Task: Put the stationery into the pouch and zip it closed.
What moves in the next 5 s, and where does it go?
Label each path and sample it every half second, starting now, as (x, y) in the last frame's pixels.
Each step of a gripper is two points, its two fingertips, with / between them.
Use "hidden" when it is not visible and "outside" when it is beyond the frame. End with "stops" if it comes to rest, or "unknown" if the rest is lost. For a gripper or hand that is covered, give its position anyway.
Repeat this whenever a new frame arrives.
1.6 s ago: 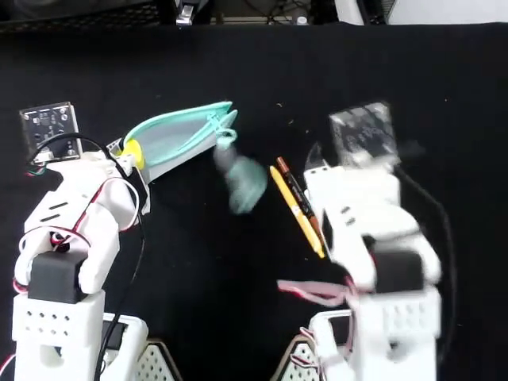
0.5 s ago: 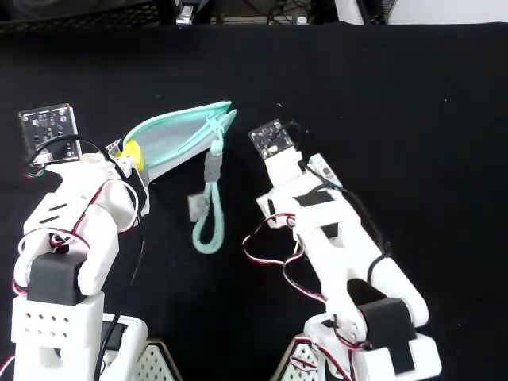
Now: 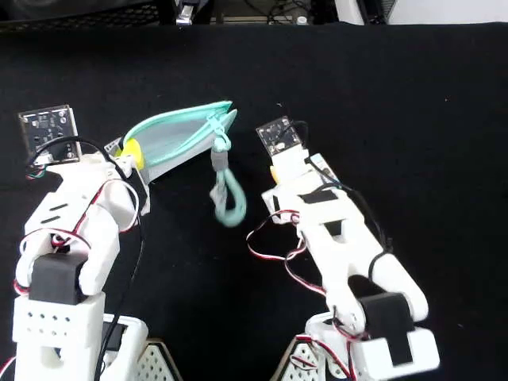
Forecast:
orange pen: (297, 212) (295, 219) (294, 226) (302, 246) (302, 246) (302, 246) (304, 247) (307, 165) (251, 115) (202, 78) (186, 97)
right gripper: (287, 202)/(300, 196) (286, 209)/(298, 203) (285, 216)/(296, 211) (292, 236)/(303, 230) (291, 240)/(311, 231) (302, 256)/(314, 249) (306, 260)/(317, 255) (283, 137)/(304, 127) (234, 80)/(254, 70) (191, 38)/(211, 27) (173, 61)/(193, 53)

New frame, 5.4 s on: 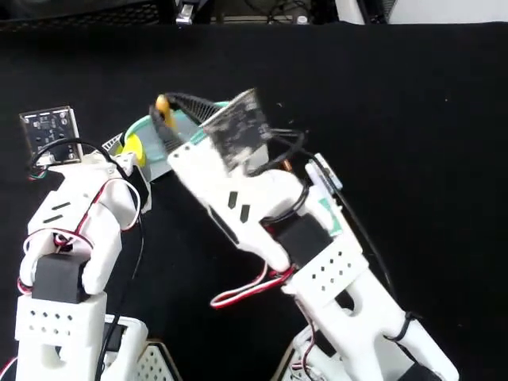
orange pen: (171, 127) (171, 141) (171, 146) (171, 146) (171, 146) (171, 146) (171, 146) (172, 146) stops
black pen with red-brown cap: (305, 200) (305, 200) (305, 200) (305, 200) (305, 200) (305, 200) (303, 211) (293, 244) (289, 250) stops
right gripper: (152, 107)/(167, 95) (164, 113)/(190, 86) (249, 135)/(280, 116) (294, 164)/(323, 154) (290, 184)/(311, 176) (291, 185)/(305, 179) (289, 196)/(301, 190) (280, 228)/(292, 222) (275, 234)/(287, 229) stops

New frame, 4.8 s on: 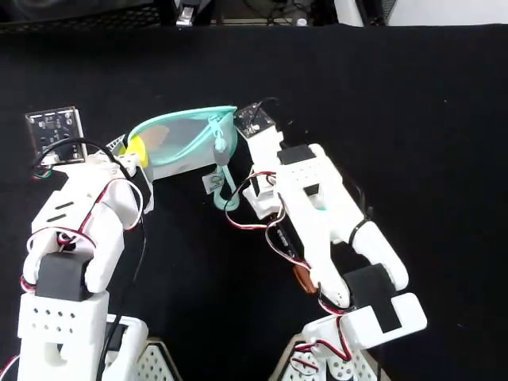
teal mesh zipper pouch: (184, 142) (182, 143) (161, 133) (148, 127) (159, 131) (177, 137) (194, 143) (199, 146) stops
orange pen: (176, 148) (174, 148) (159, 140) (149, 137) (159, 141) (175, 149) (189, 156) stops
black pen with red-brown cap: (289, 250) (287, 247) (287, 247) (287, 248) (285, 220) (283, 172) (274, 128) (230, 104) (195, 95) (207, 124) (204, 147)
left gripper: (127, 136)/(137, 137) (123, 137)/(133, 137) (99, 134)/(109, 134) (83, 133)/(92, 132) (96, 133)/(106, 133) (119, 133)/(129, 134) (139, 134)/(151, 137) (145, 136)/(156, 140) stops
right gripper: (275, 234)/(287, 229) (272, 231)/(285, 224) (273, 239)/(294, 229) (282, 256)/(302, 245) (281, 227)/(300, 217) (270, 164)/(290, 154) (253, 108)/(276, 98) (209, 82)/(232, 73) (176, 73)/(194, 63) (188, 110)/(204, 93) (208, 116)/(236, 90)

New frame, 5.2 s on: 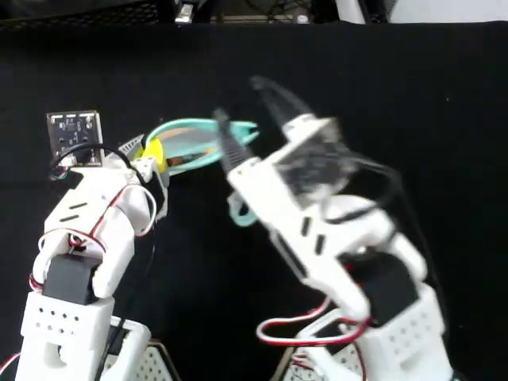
green and white glue stick: hidden (325, 214) (325, 214) (316, 214) (308, 228) (310, 241) (310, 247) hidden (308, 169) (213, 133) (202, 135)
right gripper: (218, 110)/(254, 80) (322, 167)/(360, 160) (309, 208)/(336, 196) (300, 209)/(321, 196) (292, 223)/(310, 209) (293, 236)/(313, 222) (302, 255)/(321, 241) (319, 247)/(337, 234) (285, 164)/(309, 148) (189, 127)/(214, 106) (175, 127)/(198, 108)

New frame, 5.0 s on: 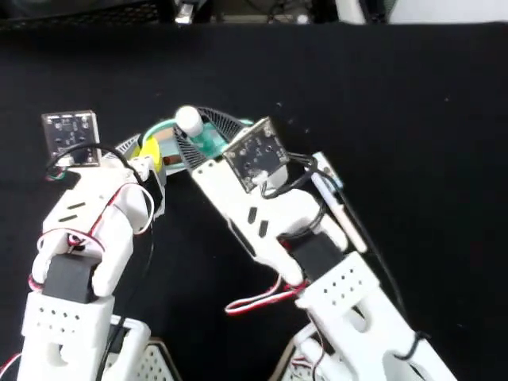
green and white glue stick: (202, 135) (197, 143) (192, 150) stops
right gripper: (175, 127)/(198, 108) (237, 115)/(271, 99) (299, 102)/(343, 89) (316, 154)/(351, 141) (318, 174)/(342, 162) (319, 176)/(337, 166) (320, 168)/(336, 159) (321, 158)/(337, 150) (321, 148)/(338, 140) (337, 113)/(354, 107) (316, 85)/(336, 76)

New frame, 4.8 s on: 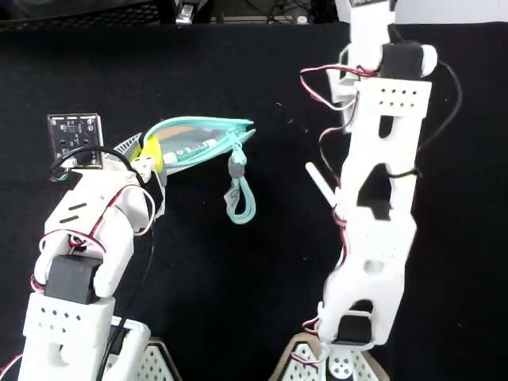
blue and white eraser: hidden (287, 83) (217, 107) (193, 118) (201, 131) (197, 135) stops
lavender and pink pen: (337, 207) (337, 207) (337, 207) (337, 207) (337, 207) hidden hidden (337, 207) (331, 212) (321, 238) (310, 263)
right gripper: (349, 89)/(367, 83) (266, 79)/(291, 66) (195, 97)/(216, 82) (172, 109)/(190, 96) (184, 119)/(213, 103) (283, 94)/(321, 83) (311, 132)/(345, 122) (315, 188)/(344, 178) (315, 199)/(329, 191) (304, 223)/(317, 216) (293, 247)/(306, 240)

